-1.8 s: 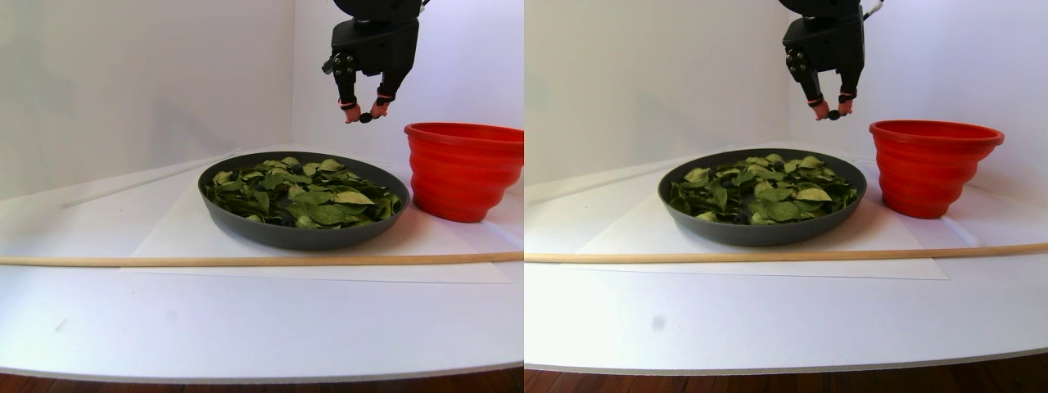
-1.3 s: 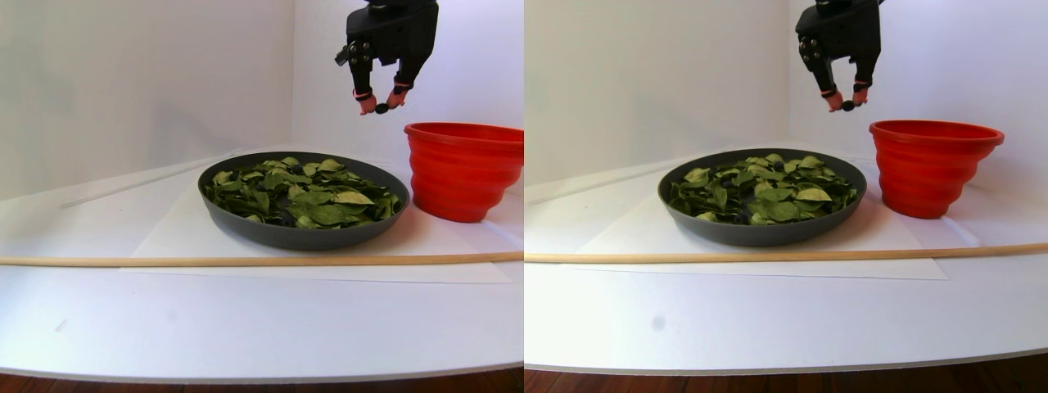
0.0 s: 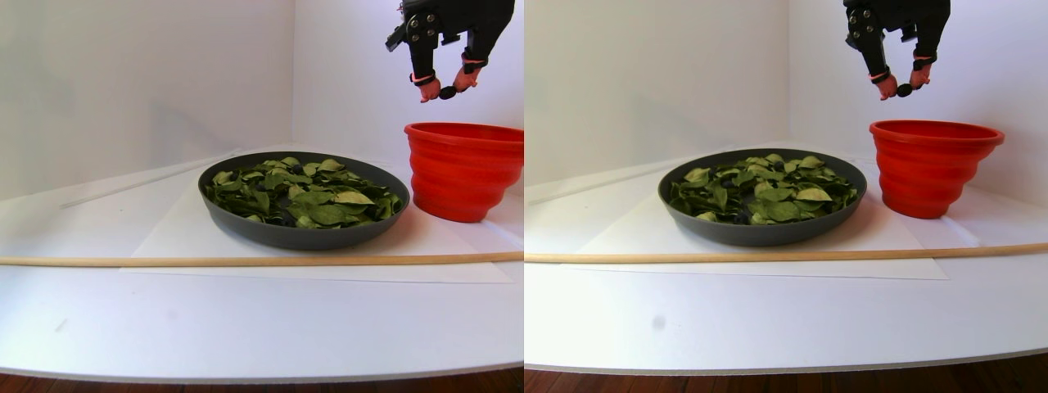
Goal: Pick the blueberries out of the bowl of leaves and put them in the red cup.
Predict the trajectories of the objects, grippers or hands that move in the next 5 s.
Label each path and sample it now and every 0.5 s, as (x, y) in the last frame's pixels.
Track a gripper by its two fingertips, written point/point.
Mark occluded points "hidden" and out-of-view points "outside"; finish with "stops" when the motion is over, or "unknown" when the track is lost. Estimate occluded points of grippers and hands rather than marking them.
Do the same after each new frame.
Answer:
black gripper with pink fingertips: (437, 95)/(455, 88) (427, 91)/(451, 82) (416, 86)/(446, 76) (399, 85)/(433, 74) (373, 90)/(406, 80) (348, 95)/(381, 87) (329, 103)/(362, 98) (315, 118)/(348, 113) (300, 132)/(335, 129) (287, 146)/(323, 143) (281, 158)/(317, 156)

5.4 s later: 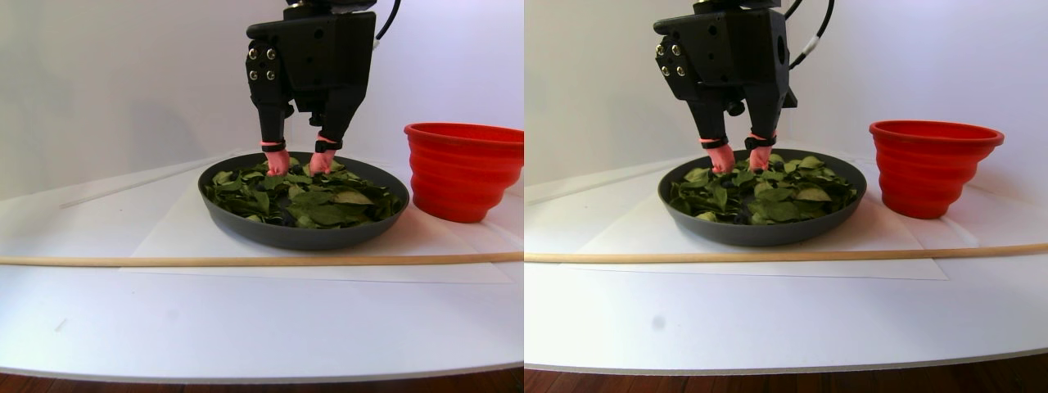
dark blueberry: (288, 219) (288, 219) (288, 219) (288, 219) (288, 219) (289, 220) (291, 221) (293, 223) (293, 219) (292, 203) (296, 187)
black gripper with pink fingertips: (280, 174)/(316, 172) (280, 195)/(316, 193) (278, 205)/(314, 203) (275, 214)/(311, 213) (272, 217)/(308, 215) (273, 220)/(308, 221) (275, 223)/(308, 226) (280, 224)/(306, 226) (280, 220)/(306, 222) (280, 204)/(305, 204) (284, 189)/(308, 187)

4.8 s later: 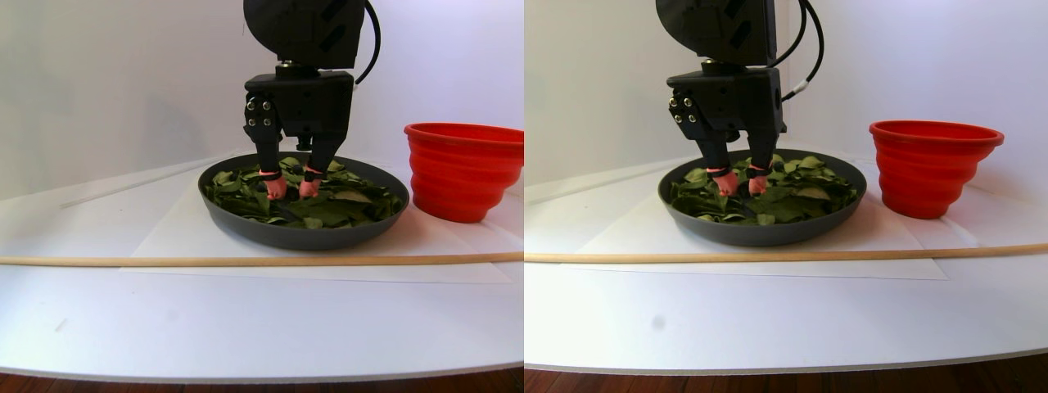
dark blueberry: (291, 193) (302, 177) (313, 160) (333, 144) (355, 129) (377, 115) (399, 104) (421, 85) (439, 89) (437, 126) hidden
black gripper with pink fingertips: (280, 195)/(305, 193) (291, 179)/(314, 177) (302, 162)/(325, 159) (323, 144)/(344, 142) (345, 131)/(366, 127) (367, 118)/(388, 113) (387, 107)/(409, 102) (409, 89)/(430, 82) (427, 87)/(451, 79) (421, 97)/(453, 86) (396, 101)/(426, 91)

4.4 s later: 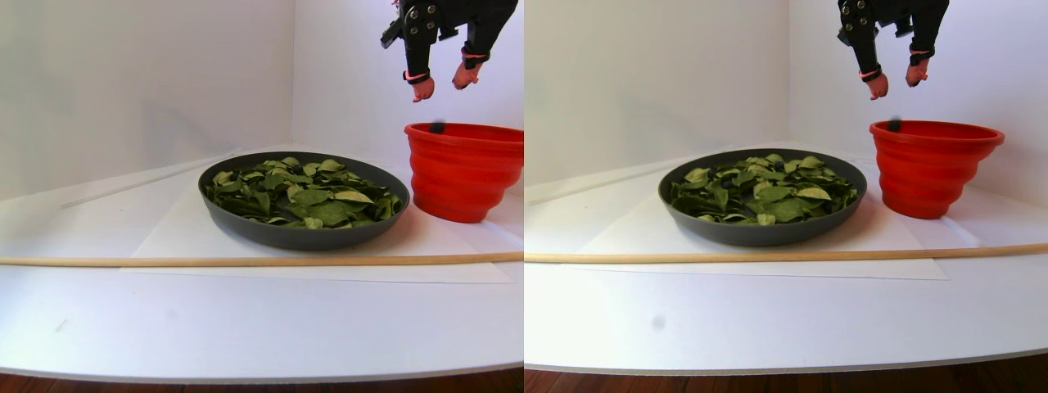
black gripper with pink fingertips: (426, 97)/(458, 85) (401, 100)/(432, 90) (376, 104)/(405, 95) (350, 108)/(378, 100) (329, 116)/(357, 109) (307, 122)/(333, 118) (289, 136)/(315, 131) (275, 145)/(301, 141) (263, 157)/(290, 154) (255, 169)/(283, 168) (249, 179)/(278, 177)

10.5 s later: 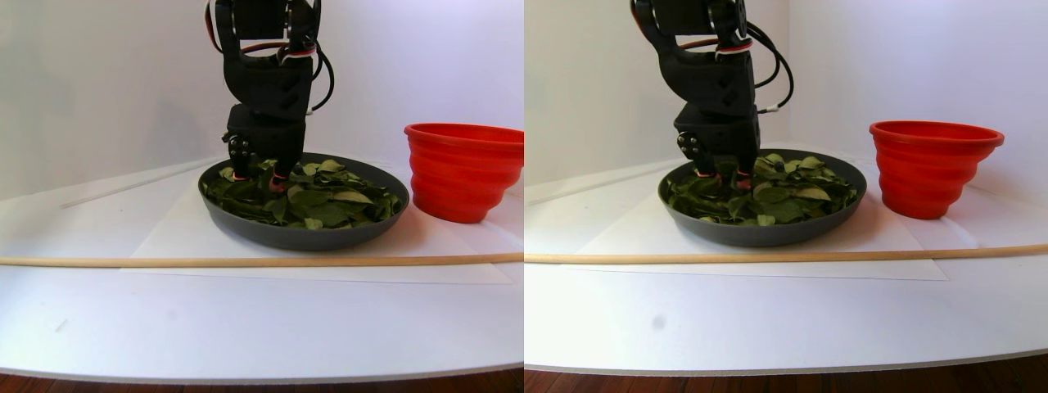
dark blueberry: hidden hidden hidden hidden hidden hidden hidden (273, 168) (287, 148) (309, 132) (334, 128)
black gripper with pink fingertips: (244, 192)/(277, 192) (242, 193)/(275, 193) (245, 193)/(275, 193) (247, 193)/(274, 194) (248, 195)/(274, 196) (250, 198)/(275, 199) (255, 185)/(278, 185) (263, 168)/(283, 166) (277, 148)/(297, 145) (300, 132)/(319, 129) (324, 128)/(344, 123)

